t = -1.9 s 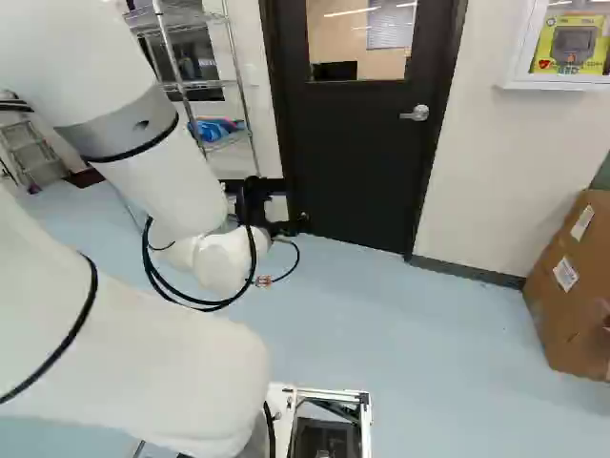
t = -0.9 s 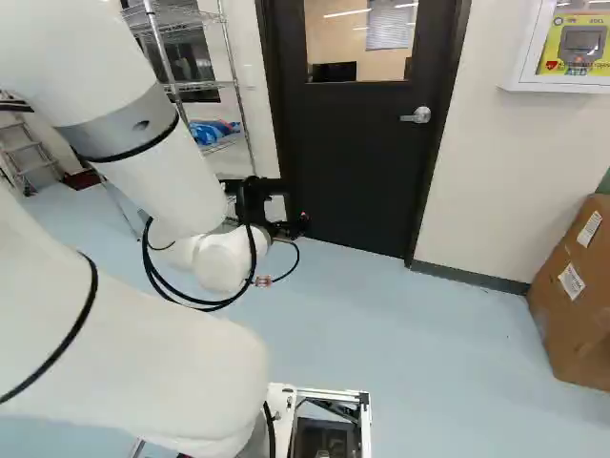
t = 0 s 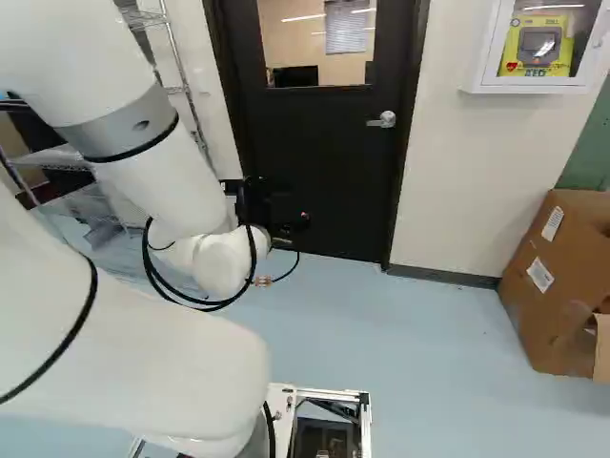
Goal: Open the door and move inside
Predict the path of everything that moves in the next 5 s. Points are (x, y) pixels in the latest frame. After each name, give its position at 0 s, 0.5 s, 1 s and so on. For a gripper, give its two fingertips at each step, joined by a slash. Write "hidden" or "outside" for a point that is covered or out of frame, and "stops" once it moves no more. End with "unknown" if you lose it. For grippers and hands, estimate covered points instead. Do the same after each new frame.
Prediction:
dark door with window and lever handle: (317, 124) (287, 126) (260, 128) (247, 131) (242, 135) (236, 139) (233, 140) stops
black robot gripper: (301, 216)/(308, 219) (301, 216)/(308, 219) (301, 216)/(308, 219) (301, 216)/(308, 219) (301, 216)/(308, 219) (301, 216)/(308, 219) (303, 213)/(310, 216) (305, 209)/(312, 212) (308, 203)/(315, 206) (315, 189)/(322, 191) (321, 172)/(328, 175)

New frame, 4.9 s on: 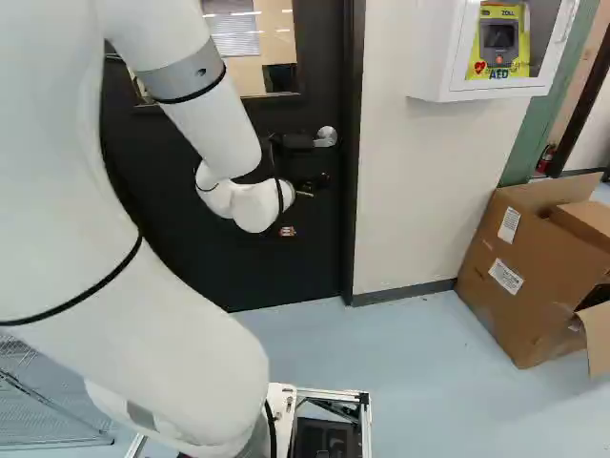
black robot gripper: (321, 176)/(328, 178) (322, 159)/(329, 162) (322, 144)/(328, 146) (319, 131)/(325, 133) (316, 120)/(322, 122) (315, 119)/(321, 121) (316, 126)/(322, 128) (316, 135)/(322, 137) (315, 145)/(321, 147) (315, 156)/(321, 158) (316, 164)/(322, 166)

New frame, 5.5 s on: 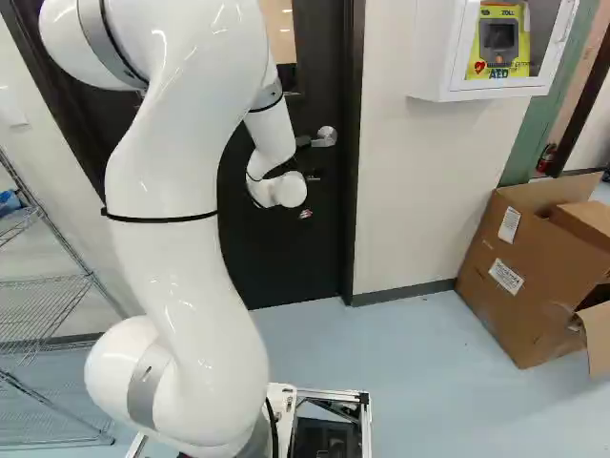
black robot gripper: (317, 170)/(323, 172) (315, 161)/(321, 163) (314, 153)/(320, 155) (314, 143)/(319, 145) (314, 132)/(320, 134) (315, 128)/(321, 130) (316, 132)/(322, 134) (317, 139)/(322, 140) (317, 149)/(323, 151) (318, 159)/(324, 161) (320, 165)/(326, 167)

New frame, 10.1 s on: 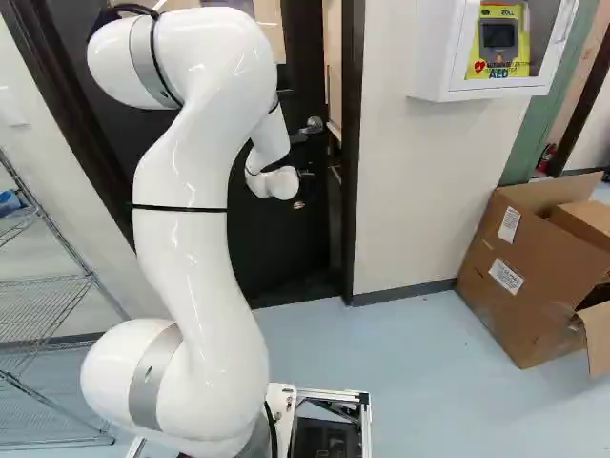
dark door with window and lever handle: (219, 135) (219, 135) (219, 135) (219, 135) (219, 135) (219, 135) (219, 135) (219, 135) (215, 141) (210, 147) (199, 154)
black robot gripper: (310, 163)/(315, 165) (308, 167)/(314, 169) (307, 175)/(313, 177) (308, 182)/(314, 184) (307, 189)/(313, 192) (305, 196)/(312, 199) stops

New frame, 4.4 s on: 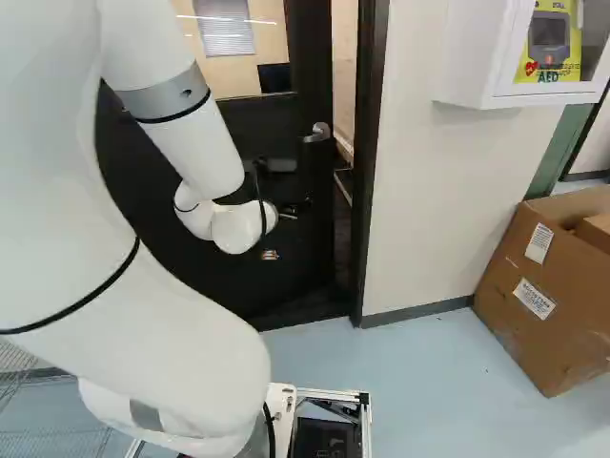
dark door with window and lever handle: (212, 146) (201, 153) (190, 160) (191, 163) (191, 163) (191, 163) (191, 163) (191, 163) (189, 163) (187, 162) (183, 161)
black robot gripper: (305, 199)/(312, 202) (305, 199)/(312, 202) (305, 199)/(312, 202) (305, 199)/(312, 202) (304, 199)/(311, 202) (302, 199)/(309, 202) (299, 197)/(305, 200) (295, 195)/(301, 198) (290, 192)/(296, 195) (283, 190)/(289, 193) (273, 189)/(278, 192)

